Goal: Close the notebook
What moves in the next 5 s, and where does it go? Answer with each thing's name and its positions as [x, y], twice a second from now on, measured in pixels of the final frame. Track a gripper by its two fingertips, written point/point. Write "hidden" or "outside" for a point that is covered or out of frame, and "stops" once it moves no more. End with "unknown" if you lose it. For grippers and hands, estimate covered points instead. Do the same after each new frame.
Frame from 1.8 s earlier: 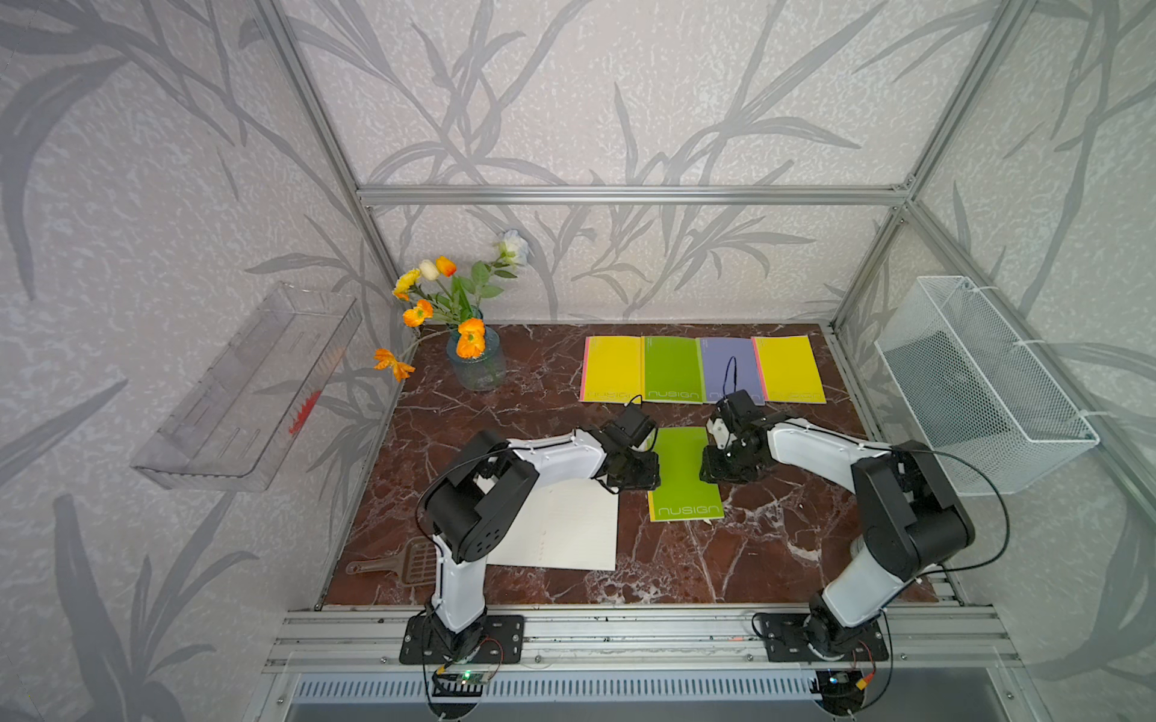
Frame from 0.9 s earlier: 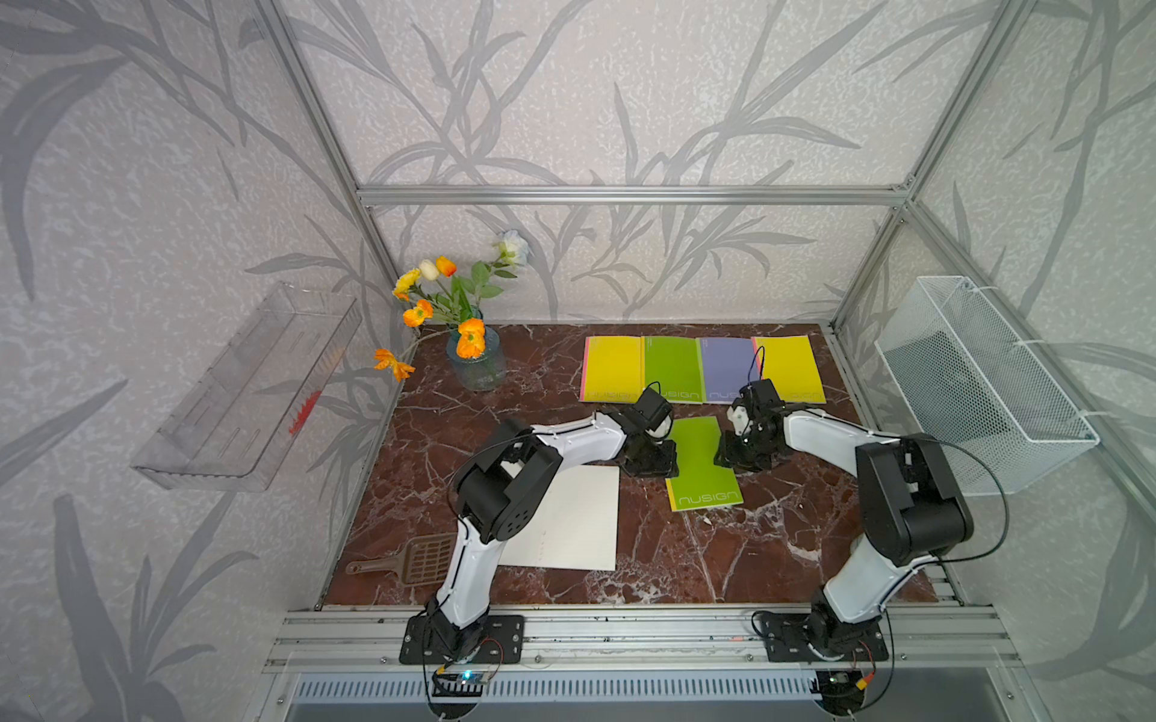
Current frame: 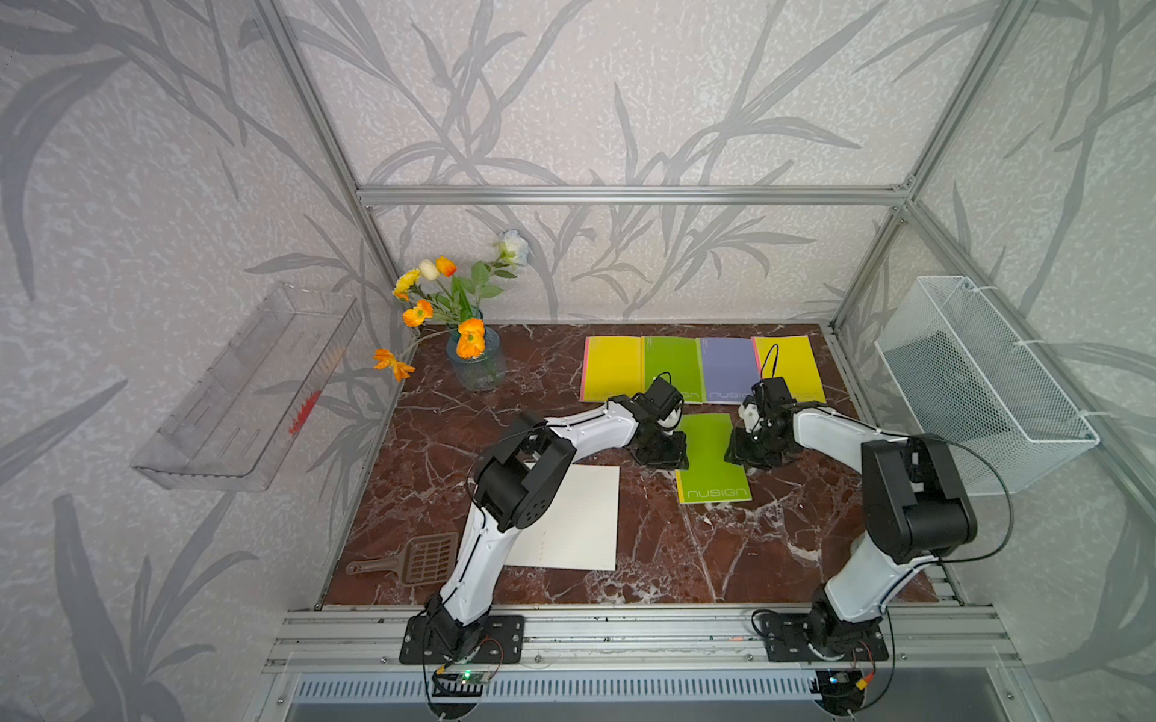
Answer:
purple notebook with white pages: [544, 513] [544, 513] [544, 513] [544, 513] [544, 513] [544, 513] [552, 508] [573, 496] [583, 490] stops
robot's left gripper: [676, 467]/[689, 467] [671, 463]/[686, 463] [633, 454]/[651, 455] [575, 488]/[595, 489] [542, 525]/[564, 523] [547, 525]/[568, 521] [554, 518]/[574, 514] [579, 500]/[598, 496] [585, 497]/[604, 494] [588, 496]/[606, 493] [600, 488]/[619, 485]
robot's right gripper: [725, 460]/[741, 463] [728, 464]/[745, 468] [728, 458]/[747, 461] [703, 469]/[722, 469] [689, 495]/[710, 493] [684, 495]/[704, 493] [669, 505]/[689, 502] [651, 502]/[671, 498] [642, 498]/[661, 495] [636, 492]/[655, 488] [635, 475]/[653, 471]

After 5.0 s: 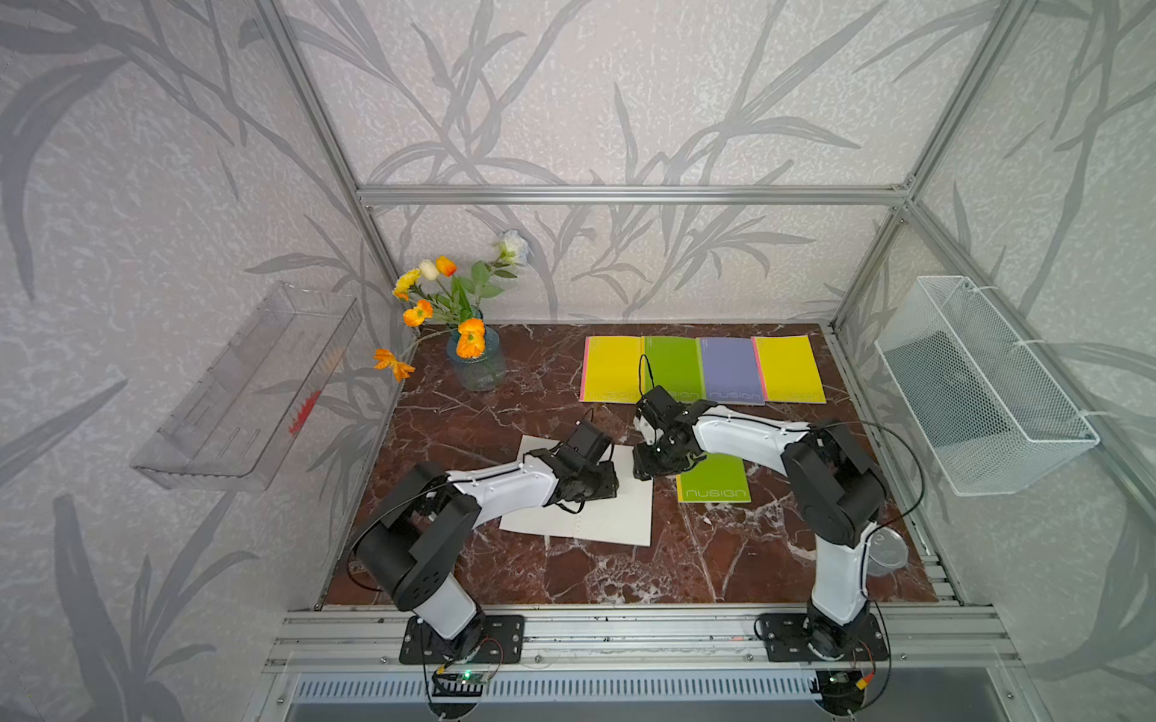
robot's left gripper: [599, 489]/[617, 486] [619, 471]/[637, 469] [600, 477]/[620, 475] [554, 502]/[579, 498] [515, 531]/[545, 522] [511, 540]/[540, 529] [515, 540]/[543, 529] [519, 537]/[546, 527] [523, 535]/[549, 524] [529, 518]/[555, 508] [537, 498]/[563, 490]
robot's right gripper: [634, 476]/[653, 472] [638, 457]/[656, 454] [639, 455]/[657, 452] [640, 457]/[659, 452] [627, 482]/[647, 475] [629, 490]/[649, 484] stops

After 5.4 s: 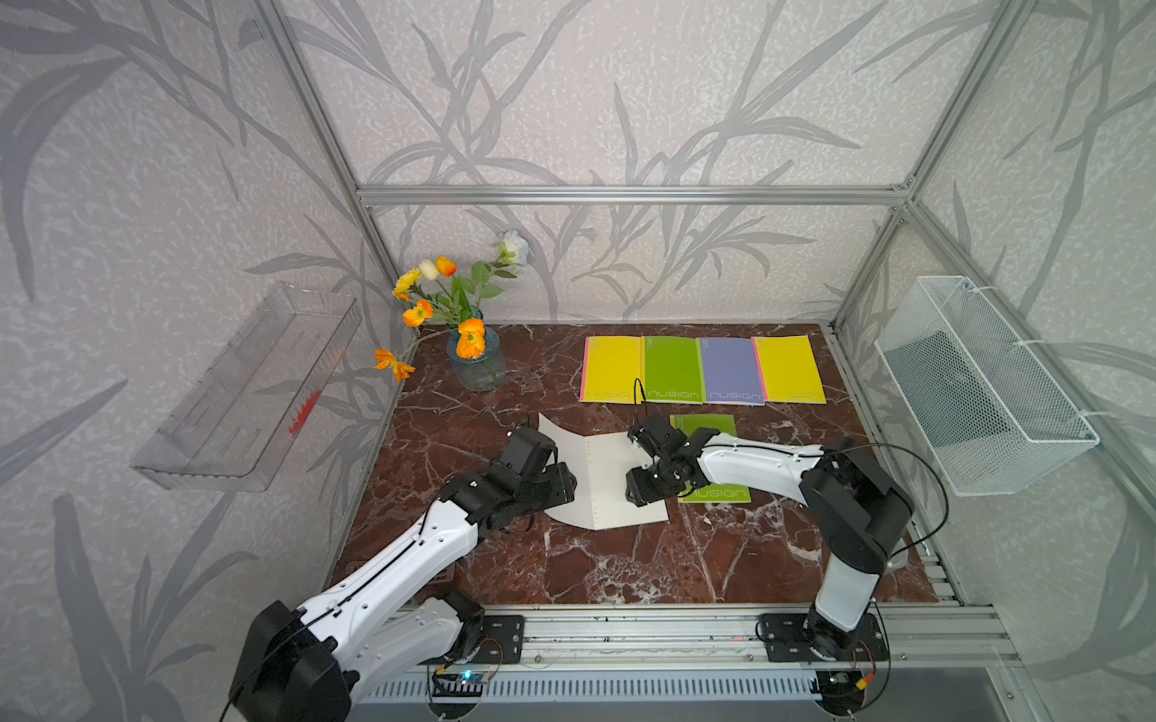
purple notebook with white pages: [601, 477] [609, 473] [618, 471] [621, 471] [623, 475] [623, 475] [623, 475] [624, 472] [625, 468] [628, 460] [629, 458]
robot's left gripper: [551, 490]/[575, 483] [575, 475]/[599, 469] [593, 472]/[616, 467] [611, 467]/[632, 463] [596, 476]/[618, 472] [583, 492]/[605, 487] [582, 502]/[602, 498] [588, 504]/[607, 500] [590, 492]/[609, 489] [594, 483]/[612, 480] [592, 478]/[611, 475]
robot's right gripper: [627, 498]/[646, 493] [622, 496]/[641, 491] [641, 479]/[659, 476] [662, 480]/[682, 478] [660, 480]/[681, 477] [643, 494]/[658, 491] [634, 496]/[648, 492] [634, 493]/[648, 489] [635, 486]/[649, 483] [636, 475]/[650, 472] [636, 472]/[650, 469]

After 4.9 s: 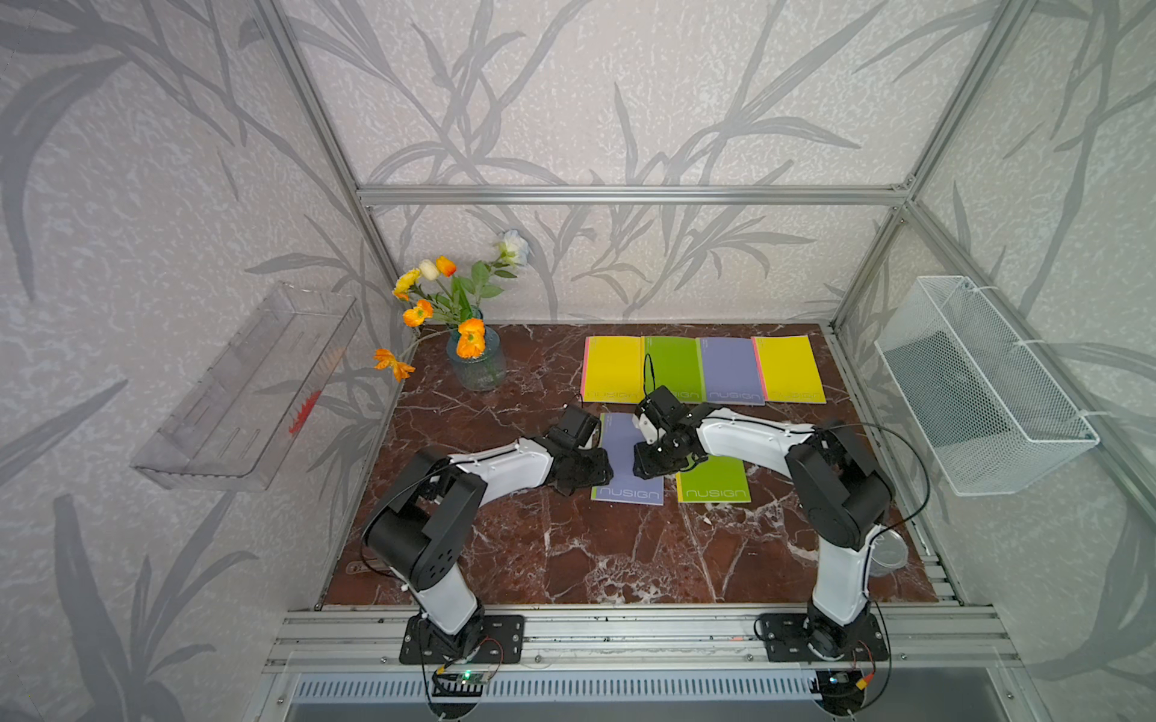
robot's left gripper: [594, 479]/[612, 476] [579, 468]/[600, 465] [542, 444]/[570, 440] [523, 446]/[563, 443] [514, 430]/[563, 425] [477, 414]/[527, 406] [446, 425]/[494, 417] [452, 422]/[498, 417] [465, 435]/[509, 433] [457, 425]/[501, 420] [457, 426]/[501, 421]
robot's right gripper: [635, 473]/[649, 470] [644, 468]/[660, 465] [666, 464]/[689, 458] [699, 449]/[741, 445] [726, 447]/[771, 449] [753, 428]/[803, 430] [762, 423]/[811, 424] [759, 425]/[806, 423] [749, 419]/[792, 415] [737, 426]/[778, 420] [736, 426]/[776, 419]

